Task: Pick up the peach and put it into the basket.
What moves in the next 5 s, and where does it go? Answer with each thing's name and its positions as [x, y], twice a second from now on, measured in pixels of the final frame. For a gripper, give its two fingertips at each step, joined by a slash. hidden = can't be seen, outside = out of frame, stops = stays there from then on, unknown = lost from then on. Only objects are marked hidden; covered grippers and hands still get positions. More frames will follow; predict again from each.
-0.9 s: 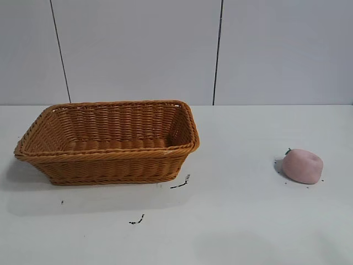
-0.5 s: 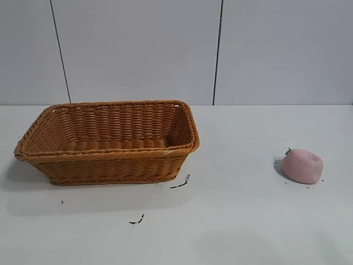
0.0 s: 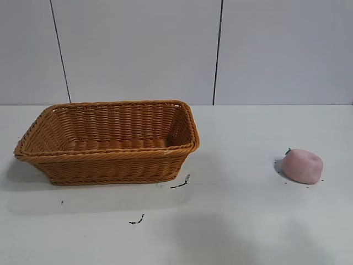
pink peach: [302, 166] [302, 166] [302, 166] [302, 166] [288, 143] [254, 95] [221, 46] [143, 88] [133, 128] [129, 143] [129, 144]
black gripper: outside [338, 81]/[352, 81] [294, 141]/[347, 140] [280, 170]/[333, 170] [273, 147]/[307, 147] [244, 98]/[267, 96] [215, 49]/[228, 45] [139, 92]/[149, 86] [117, 134]/[147, 127] [102, 92]/[150, 87] [180, 60]/[225, 59]

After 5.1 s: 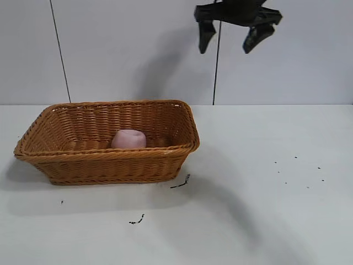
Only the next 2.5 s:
black gripper: [202, 54]/[246, 53] [261, 52]/[307, 55] [295, 52]/[332, 55] [349, 61]/[352, 63] outside outside

